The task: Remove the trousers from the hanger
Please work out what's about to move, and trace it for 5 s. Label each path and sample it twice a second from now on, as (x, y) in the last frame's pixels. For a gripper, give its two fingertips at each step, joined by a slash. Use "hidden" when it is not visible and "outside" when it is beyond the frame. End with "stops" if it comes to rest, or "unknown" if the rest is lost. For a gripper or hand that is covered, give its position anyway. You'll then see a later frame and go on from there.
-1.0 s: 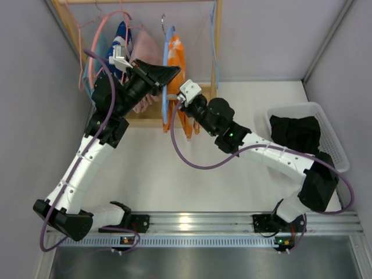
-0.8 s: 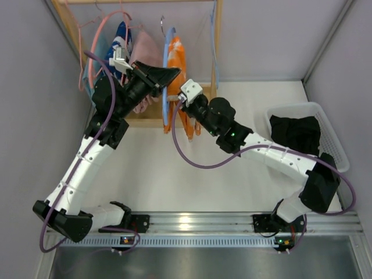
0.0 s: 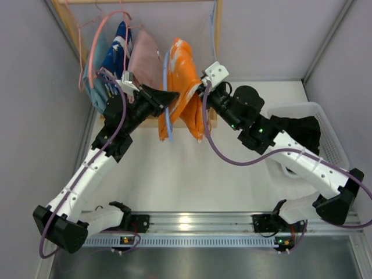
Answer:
orange patterned trousers: (183, 91) (204, 68) (268, 78) (328, 140) (332, 162) (322, 136) (296, 133) stops
blue hanger: (167, 94) (163, 108) (166, 110) (166, 109) (166, 109) (164, 106) (161, 100) (165, 84) (177, 56) (185, 46) (194, 45)
robot's left gripper: (176, 94)/(177, 93) (175, 107)/(175, 106) (177, 115)/(178, 115) (177, 116)/(178, 116) (178, 115)/(179, 115) (175, 114)/(176, 114) (172, 111)/(173, 111) (176, 91)/(177, 91) (189, 56)/(190, 55) (195, 38)/(196, 37) (205, 41)/(206, 40)
robot's right gripper: (194, 81)/(195, 81) (216, 56)/(217, 56) (288, 60)/(289, 60) (356, 125)/(357, 125) (360, 146)/(361, 147) (322, 117)/(322, 117) (290, 111)/(291, 111) (280, 111)/(301, 109) (288, 98)/(315, 95) (290, 96)/(318, 93) (290, 99)/(318, 97)

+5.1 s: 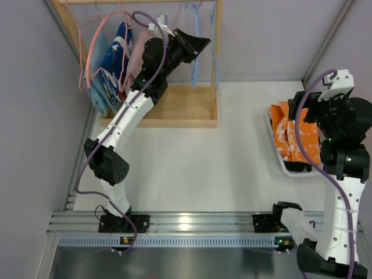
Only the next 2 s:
blue hanger: (195, 45) (200, 45) (212, 44) stops
robot's left gripper: (207, 40)/(208, 40) (211, 41)/(212, 40) (200, 54)/(211, 46) (173, 73)/(188, 71) (151, 122)/(170, 130)
robot's right gripper: (290, 99)/(318, 97) (290, 100)/(318, 97) (291, 100)/(320, 97) (287, 103)/(315, 100) (264, 130)/(284, 123)

